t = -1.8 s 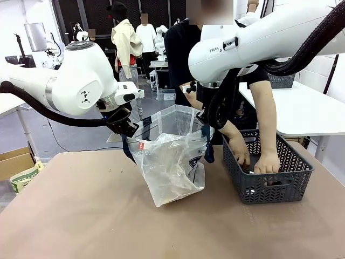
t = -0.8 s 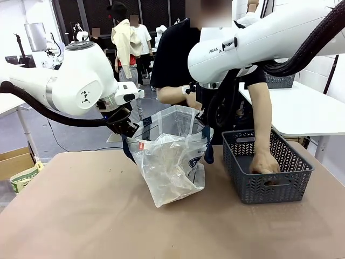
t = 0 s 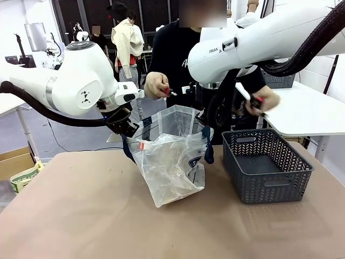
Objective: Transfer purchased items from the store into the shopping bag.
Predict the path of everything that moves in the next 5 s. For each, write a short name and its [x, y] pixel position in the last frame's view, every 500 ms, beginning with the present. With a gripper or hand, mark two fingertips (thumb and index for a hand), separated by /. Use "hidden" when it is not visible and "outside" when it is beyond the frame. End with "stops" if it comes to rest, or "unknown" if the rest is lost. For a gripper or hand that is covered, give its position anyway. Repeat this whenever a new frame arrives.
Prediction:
dark gray plastic basket: [266, 167] [266, 167] [266, 167] [266, 167] [266, 167] [266, 167] [266, 167] [266, 156] [266, 146] [266, 135] [272, 118]
white and black marker: [247, 96] [195, 112] [165, 132] [169, 156] [173, 181] stops
red and black marker: [168, 92] [162, 98] [158, 101] hidden hidden hidden hidden hidden hidden hidden hidden
red and black marker: [258, 105] [199, 108] [164, 111] hidden hidden hidden hidden hidden hidden hidden hidden
hand on the left: [168, 86]/[166, 96] [162, 91]/[160, 99] [159, 99]/[156, 106] [160, 112]/[157, 119] [161, 126]/[158, 133] [162, 132]/[159, 139] [165, 131]/[162, 138] [174, 130]/[171, 137] [182, 128]/[181, 135] [190, 127]/[190, 134] [226, 115]/[224, 122]
hand on the right: [253, 101]/[251, 112] [194, 103]/[199, 118] [170, 104]/[177, 120] [197, 104]/[200, 116] [225, 104]/[223, 112] [238, 137]/[241, 143] [238, 137]/[241, 142] [239, 129]/[240, 134] [240, 122]/[238, 125] [241, 114]/[237, 116] [246, 102]/[245, 105]
robot's right gripper: [210, 134]/[209, 134] [210, 134]/[209, 134] [210, 134]/[209, 134] [210, 134]/[209, 134] [210, 134]/[209, 134] [210, 134]/[209, 134] [210, 134]/[209, 134] [210, 134]/[209, 134] [210, 134]/[209, 134] [210, 134]/[209, 134] [201, 134]/[201, 134]

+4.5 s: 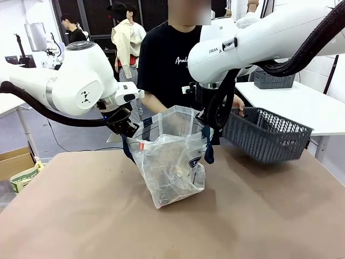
translucent shopping bag with navy handles: [169, 155] [171, 158] [172, 160] [173, 160] [174, 159] [175, 158] [175, 157] [177, 156] stops
dark gray plastic basket: [266, 135] [272, 118] [278, 101] [292, 101] [306, 101] [315, 101] stops
hand on the left: [190, 127]/[190, 134] [226, 115]/[224, 122] [261, 104]/[258, 110] [280, 103]/[280, 107] [298, 102]/[302, 104] [304, 97]/[310, 101] [256, 124]/[254, 131] [246, 134]/[241, 141] [241, 144]/[236, 150] [247, 143]/[244, 149] [241, 144]/[237, 150]
hand on the right: [241, 114]/[237, 116] [246, 102]/[245, 105] [250, 90]/[253, 95] [264, 94]/[268, 99] [279, 98]/[283, 103] [276, 93]/[281, 94] outside outside outside outside [263, 71]/[265, 77]
robot's left gripper: [130, 142]/[130, 142] [135, 140]/[135, 140] [147, 139]/[146, 139] [154, 134]/[153, 134] [155, 135]/[155, 135] [159, 135]/[159, 135] [160, 136]/[159, 136] [164, 136]/[164, 136] [168, 136]/[168, 136] stops
robot's right gripper: [210, 134]/[209, 134] [201, 134]/[201, 134] [188, 131]/[188, 131] [183, 127]/[182, 127] [181, 127]/[181, 127] [179, 126]/[178, 126] [175, 124]/[175, 124] [174, 127]/[174, 127] stops

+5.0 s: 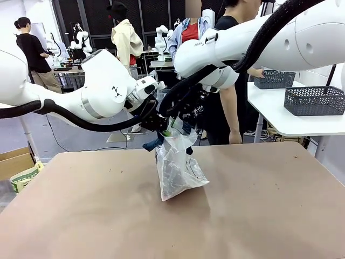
dark gray plastic basket: [274, 79] [274, 80] [285, 86] [296, 89] stops
white and black marker: [179, 178] [182, 177] [182, 177] [183, 176] [183, 176] [184, 175] [185, 174] [187, 173] [182, 174] [180, 175] [180, 176]
hand on the left: [241, 144]/[237, 150] [240, 144]/[236, 149] [244, 142]/[239, 149] [243, 142]/[238, 148] [238, 142]/[234, 149] [237, 143]/[232, 150] [238, 143]/[234, 149] [232, 141]/[229, 147] [239, 141]/[235, 147] [225, 141]/[226, 146] [227, 142]/[227, 147]
hand on the right: [263, 71]/[265, 77] [265, 75]/[266, 80] [276, 81]/[275, 86] [285, 84]/[284, 89] [274, 78]/[275, 81] outside outside outside outside outside outside
robot's left gripper: [168, 136]/[168, 136] [174, 131]/[170, 132] [188, 128]/[174, 132] [192, 125]/[174, 130] [193, 126]/[174, 131] [194, 128]/[175, 132] [189, 131]/[177, 132] [181, 130]/[178, 131] [177, 129]/[177, 129] stops

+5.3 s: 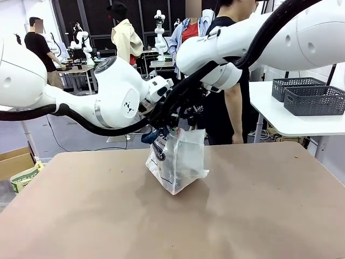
translucent shopping bag with navy handles: [176, 155] [176, 155] [176, 155] [176, 155] [176, 155] [170, 148] [149, 135] [124, 133] [101, 140] [105, 142] [107, 144]
white and black marker: [180, 176] [180, 176] [180, 176] [180, 176] [180, 176] [172, 172] [150, 162] [125, 162] [102, 171] [104, 172] [105, 174]
hand on the left: [242, 144]/[238, 149] [249, 144]/[245, 150] [251, 144]/[247, 150] [253, 144]/[249, 150] [254, 144]/[250, 150] [254, 143]/[250, 149] [248, 141]/[250, 145] [248, 141]/[250, 145] [254, 142]/[251, 148] [245, 141]/[250, 146] [245, 142]/[252, 147]
robot's left gripper: [177, 130]/[177, 130] [177, 131]/[177, 131] [177, 131]/[177, 131] [177, 131]/[177, 131] [177, 131]/[177, 131] [175, 129]/[175, 129] [149, 112]/[149, 112] [123, 112]/[123, 112] [102, 120]/[102, 120] [107, 123]/[107, 123] [106, 123]/[106, 123]
robot's right gripper: [172, 123]/[167, 119] [194, 116]/[181, 103] [227, 116]/[204, 106] [239, 98]/[219, 107] [223, 89]/[209, 99] [223, 85]/[209, 98] stops

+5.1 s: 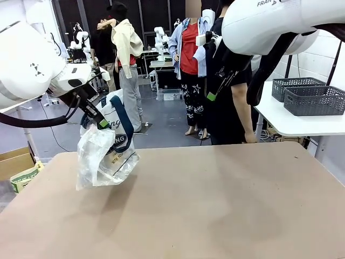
translucent shopping bag with navy handles: [107, 144] [83, 150] [60, 156] [36, 161] stops
white and black marker: [105, 175] [83, 179] [60, 184] [38, 188] stops
hand on the left: [246, 142]/[252, 147] [248, 142]/[251, 147] [251, 142]/[250, 148] [253, 142]/[250, 148] [253, 142]/[250, 148] [253, 142]/[250, 148] [254, 142]/[250, 148] stops
robot's left gripper: [105, 125]/[105, 125] [73, 122]/[73, 122] [37, 129]/[37, 129] [32, 141]/[32, 141] [35, 142]/[32, 139] [40, 137]/[29, 127] [52, 121]/[36, 107] [66, 110]/[52, 98] [70, 117]/[63, 106] stops

